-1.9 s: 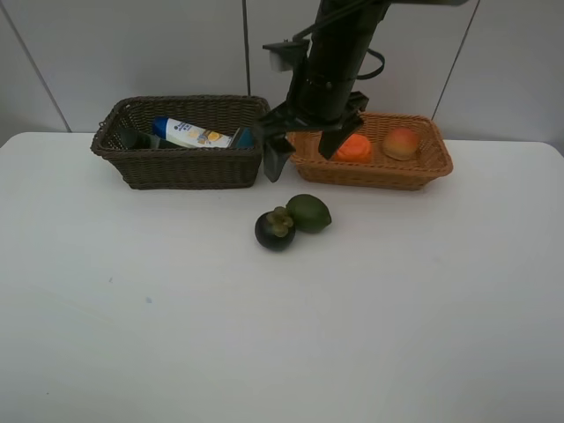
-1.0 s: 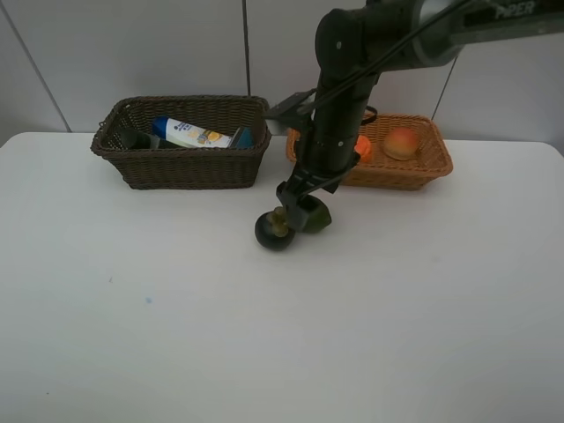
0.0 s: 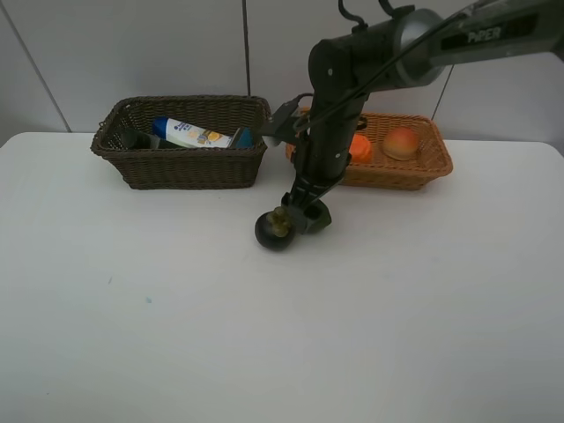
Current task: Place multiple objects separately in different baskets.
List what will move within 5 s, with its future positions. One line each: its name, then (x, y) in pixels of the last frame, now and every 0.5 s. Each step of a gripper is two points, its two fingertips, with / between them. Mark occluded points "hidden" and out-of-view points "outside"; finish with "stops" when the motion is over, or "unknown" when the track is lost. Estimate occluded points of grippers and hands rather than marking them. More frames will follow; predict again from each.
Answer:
dark mangosteen: (275, 229) (275, 229) (274, 229) (272, 229) (272, 229) (272, 229) (272, 229) (272, 229) (268, 226) stops
black robot gripper: (304, 233)/(321, 196) (301, 241)/(319, 202) (300, 254)/(317, 210) (298, 253)/(316, 211) (297, 256)/(316, 213) (297, 256)/(316, 213) (297, 256)/(316, 213) (297, 256)/(316, 213) (292, 253)/(318, 213) (287, 251)/(320, 214) (292, 248)/(319, 215)

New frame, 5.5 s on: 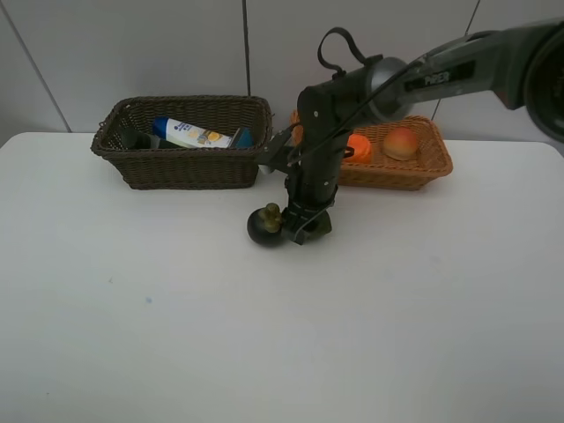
green lime: (310, 220) (316, 214) (323, 178) (338, 118) (361, 114) (377, 142) stops
black robot gripper: (298, 243)/(318, 217) (303, 237)/(325, 211) (305, 201)/(333, 178) (315, 139)/(350, 124) (344, 114)/(389, 105) (378, 115)/(434, 105) (373, 126)/(427, 121) (324, 174)/(378, 170) (257, 210)/(310, 189) (249, 219)/(298, 195) (251, 232)/(298, 206)

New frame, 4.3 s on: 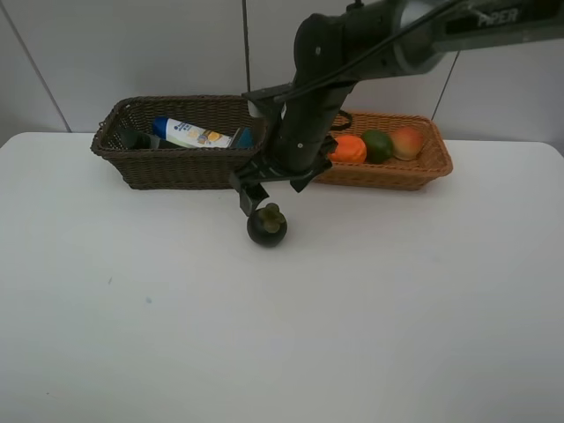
dark mangosteen: (267, 226) (269, 225) (270, 225) (295, 209) (345, 176) (394, 144) (421, 129) (415, 139) (409, 150) (405, 157) (405, 157)
black robot gripper: (248, 215)/(298, 191) (250, 227)/(298, 202) (252, 239)/(298, 213) (276, 224)/(318, 205) (327, 188)/(365, 177) (378, 151)/(412, 149) (408, 129)/(440, 132) outside outside outside outside

